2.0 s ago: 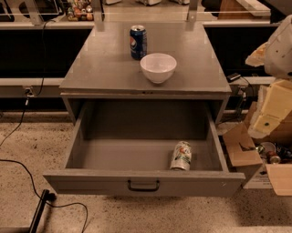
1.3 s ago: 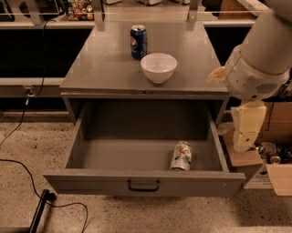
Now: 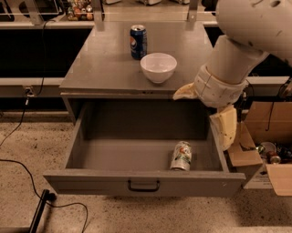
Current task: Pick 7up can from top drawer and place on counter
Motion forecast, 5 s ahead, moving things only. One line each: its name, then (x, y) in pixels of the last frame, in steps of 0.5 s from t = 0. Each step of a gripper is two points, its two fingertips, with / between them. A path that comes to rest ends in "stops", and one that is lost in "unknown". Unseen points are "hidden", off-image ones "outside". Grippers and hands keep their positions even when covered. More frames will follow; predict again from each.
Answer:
robot gripper: (174, 98)/(225, 149) (172, 99)/(226, 148) (164, 104)/(219, 147) (156, 111)/(210, 146) (151, 118)/(205, 148) (155, 131)/(205, 158) (155, 135)/(203, 161) (154, 140)/(203, 163) (154, 147)/(202, 166) (161, 157)/(199, 166) (164, 158)/(193, 165)

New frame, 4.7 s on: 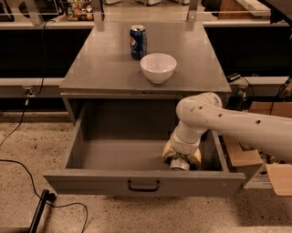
7up can: (181, 156) (178, 156) (184, 149) (196, 135) (205, 112) (208, 88) (209, 70) (207, 69) (205, 70) (204, 71) (205, 74)
robot gripper: (164, 160)/(198, 167) (164, 158)/(191, 163) (170, 147)/(194, 155) (181, 130)/(207, 140) (189, 104)/(217, 116) (193, 81)/(221, 93) (194, 63)/(220, 75) (194, 64)/(218, 75) (193, 65)/(216, 76) (192, 67)/(214, 78) (193, 69)/(216, 79)

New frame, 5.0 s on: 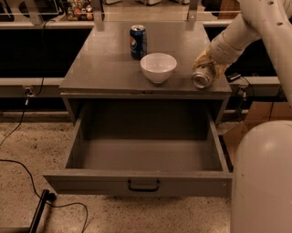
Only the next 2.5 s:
7up can: (205, 74) (200, 73) (199, 73) (200, 73) (203, 73) (205, 74)
robot gripper: (193, 69)/(216, 79) (186, 63)/(218, 83) (182, 59)/(221, 83) (180, 55)/(226, 81) (180, 52)/(227, 80) (181, 49)/(228, 80)

